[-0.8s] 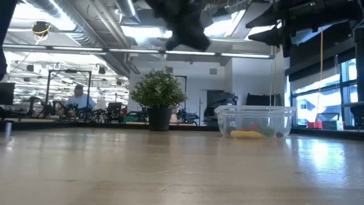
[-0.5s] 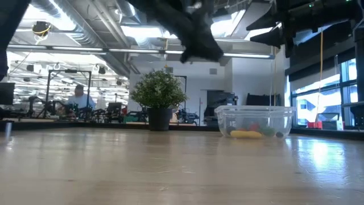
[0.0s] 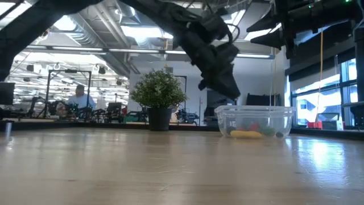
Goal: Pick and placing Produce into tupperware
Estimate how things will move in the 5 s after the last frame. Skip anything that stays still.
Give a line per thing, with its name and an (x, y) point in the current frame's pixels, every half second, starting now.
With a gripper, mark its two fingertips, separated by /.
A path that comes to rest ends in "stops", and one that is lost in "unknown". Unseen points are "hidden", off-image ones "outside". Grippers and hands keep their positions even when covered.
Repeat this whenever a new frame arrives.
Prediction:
small dark produce: (235, 95) (242, 120) (243, 123) (246, 128) stops
robot's left gripper: (234, 97)/(237, 94) (236, 110)/(239, 109) (237, 109)/(240, 108) (234, 99)/(238, 96) (194, 12)/(196, 7) (133, 8)/(136, 2) (102, 26)/(103, 21) (93, 37)/(94, 31) (97, 43)/(97, 38) (99, 64)/(100, 60) (99, 68)/(100, 64)
robot's right gripper: (246, 31)/(249, 40) (246, 31)/(249, 41) (246, 31)/(249, 41) (246, 31)/(249, 41) (245, 29)/(248, 37) (252, 37)/(255, 43) (265, 31)/(268, 37) (269, 33)/(271, 39) (274, 38)/(276, 45) stops

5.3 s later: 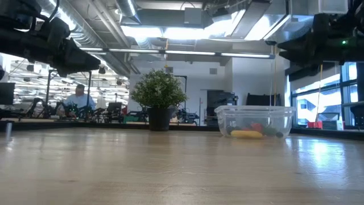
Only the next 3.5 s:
robot's right gripper: (277, 46)/(278, 53) (278, 57)/(279, 63) stops

